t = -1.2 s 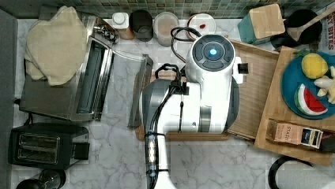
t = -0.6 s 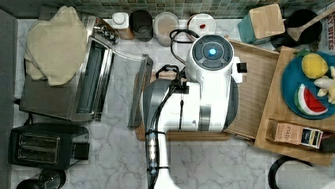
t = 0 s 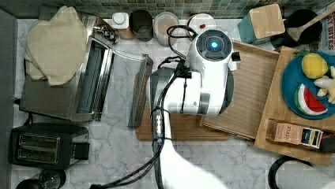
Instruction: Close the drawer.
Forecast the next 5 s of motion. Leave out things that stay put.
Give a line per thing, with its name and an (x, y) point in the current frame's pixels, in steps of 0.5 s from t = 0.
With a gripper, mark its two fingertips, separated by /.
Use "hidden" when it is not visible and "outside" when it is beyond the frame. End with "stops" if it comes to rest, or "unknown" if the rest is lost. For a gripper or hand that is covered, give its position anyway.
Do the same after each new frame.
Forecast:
wooden drawer: (241, 89) (241, 89) (241, 89) (242, 89) (243, 90) (250, 92) (266, 96) (283, 101) (286, 102) stops
gripper: (197, 79)/(193, 77) (196, 78)/(192, 76) (194, 78)/(191, 76) (197, 79)/(194, 77) (201, 80)/(197, 78) (206, 81)/(202, 80) (225, 86)/(221, 85) (253, 94)/(249, 92) (256, 95)/(252, 94) (260, 97)/(255, 95) (269, 101)/(265, 99)

